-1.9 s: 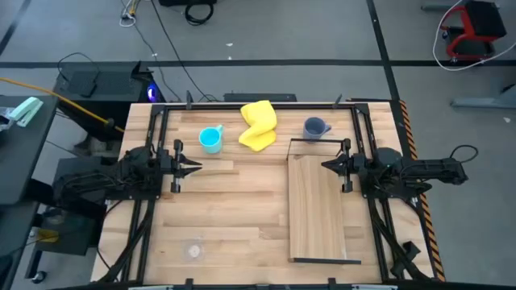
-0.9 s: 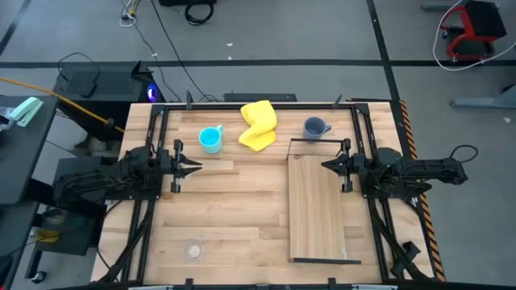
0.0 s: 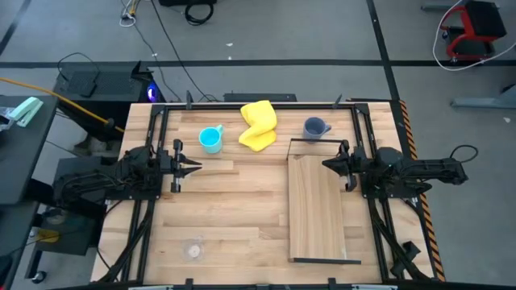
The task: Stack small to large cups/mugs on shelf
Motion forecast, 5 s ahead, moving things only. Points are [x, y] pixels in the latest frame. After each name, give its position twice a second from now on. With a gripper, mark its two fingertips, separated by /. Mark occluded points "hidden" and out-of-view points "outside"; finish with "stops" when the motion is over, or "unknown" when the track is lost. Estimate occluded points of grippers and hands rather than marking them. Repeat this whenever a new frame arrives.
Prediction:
robot's right gripper: [322, 162]/[321, 162] [340, 148]/[339, 148] [359, 115]/[359, 115] [344, 95]/[347, 93] [332, 113]/[335, 112] [321, 121]/[324, 119] [322, 121]/[327, 118] [319, 124]/[324, 120] stops

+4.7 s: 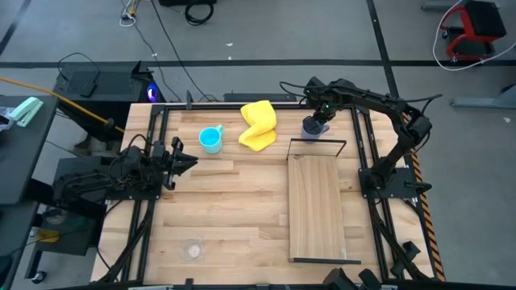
dark blue mug: [314, 129] [315, 128] [317, 126] [312, 130] [312, 130] [312, 130] [312, 130] [310, 129] [313, 121] [318, 113] [325, 117]
robot's right gripper: [320, 122]/[320, 122] [321, 117]/[321, 117] [322, 121]/[322, 121] [318, 122]/[318, 122] [315, 122]/[318, 120] [313, 122]/[317, 120] [315, 123]/[318, 121] [315, 122]/[316, 121] [318, 115]/[318, 115] [327, 98]/[328, 98] [338, 102]/[339, 102]

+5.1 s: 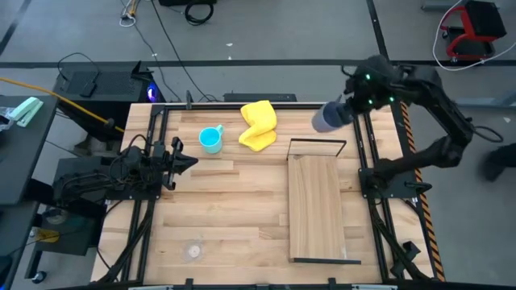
dark blue mug: [327, 118] [336, 155] [327, 170] [321, 170] stops
robot's left gripper: [198, 160]/[198, 160] [199, 160]/[198, 161] [199, 160]/[199, 161] [199, 160]/[199, 161] [199, 161]/[199, 161] [199, 161]/[199, 161] [199, 161]/[199, 161] [196, 145]/[196, 146] [195, 131]/[195, 131] [205, 131]/[207, 132] [194, 130]/[198, 131]
robot's right gripper: [340, 110]/[341, 110] [343, 147]/[344, 147] [332, 161]/[333, 161] [325, 161]/[326, 161] [323, 163]/[323, 162] [322, 163]/[324, 161] [323, 162]/[325, 159] [328, 157]/[330, 154] stops

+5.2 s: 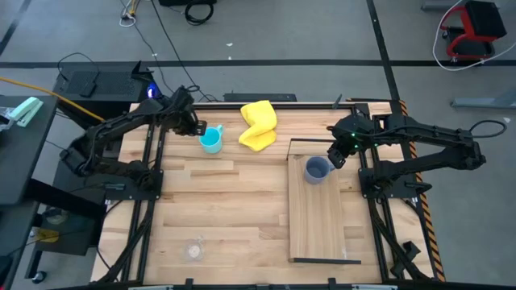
turquoise mug: [211, 139] [211, 139] [212, 140] [214, 145] [227, 159] [244, 175] [260, 189] [264, 194] [268, 198] stops
robot's left gripper: [194, 134]/[198, 134] [197, 134]/[202, 134] [201, 137]/[205, 137] [204, 136]/[204, 136] [219, 152]/[219, 153] [237, 168]/[237, 169] [256, 177]/[257, 177] [261, 186]/[261, 186] [264, 187]/[264, 187] [265, 185]/[265, 186] [265, 183]/[266, 187]
robot's right gripper: [327, 152]/[330, 150] [327, 152]/[330, 150] [327, 151]/[330, 149] [328, 151]/[330, 149] [328, 151]/[330, 149] [325, 155]/[326, 152] [325, 166]/[326, 163] [322, 178]/[323, 175] [315, 186]/[316, 182] stops

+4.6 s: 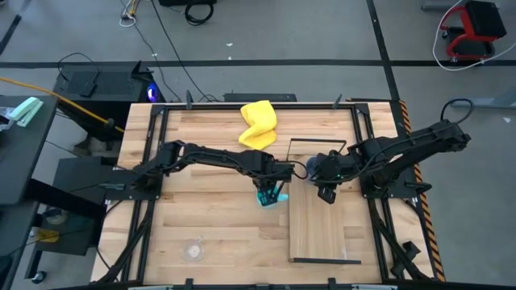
robot's left gripper: [265, 184]/[266, 186] [264, 182]/[266, 187] [263, 184]/[265, 189] [243, 168]/[245, 173] [231, 153]/[233, 156] [205, 119]/[207, 121] [203, 148]/[205, 150] [202, 157]/[204, 159] [209, 156]/[210, 157] stops
robot's right gripper: [315, 185]/[316, 182] [315, 185]/[316, 182] [314, 185]/[315, 182] [309, 186]/[310, 182] [304, 179]/[305, 175] [301, 180]/[302, 176] [283, 176]/[284, 172] [277, 185]/[278, 181] [272, 186]/[272, 181] stops

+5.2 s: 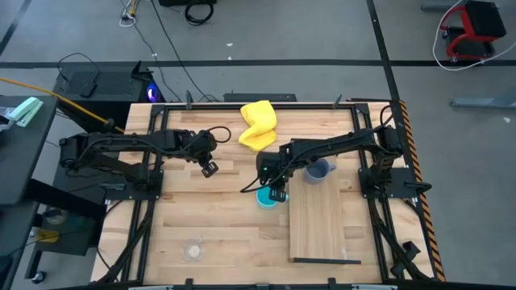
turquoise mug: [270, 196] [270, 197] [271, 198] [278, 195] [291, 190] [312, 198] [318, 206] stops
robot's right gripper: [271, 189]/[271, 185] [270, 189]/[271, 185] [270, 188]/[270, 186] [272, 187]/[272, 186] [291, 176]/[291, 175] [313, 184]/[313, 184] [324, 195]/[324, 195] [322, 197]/[322, 197] stops

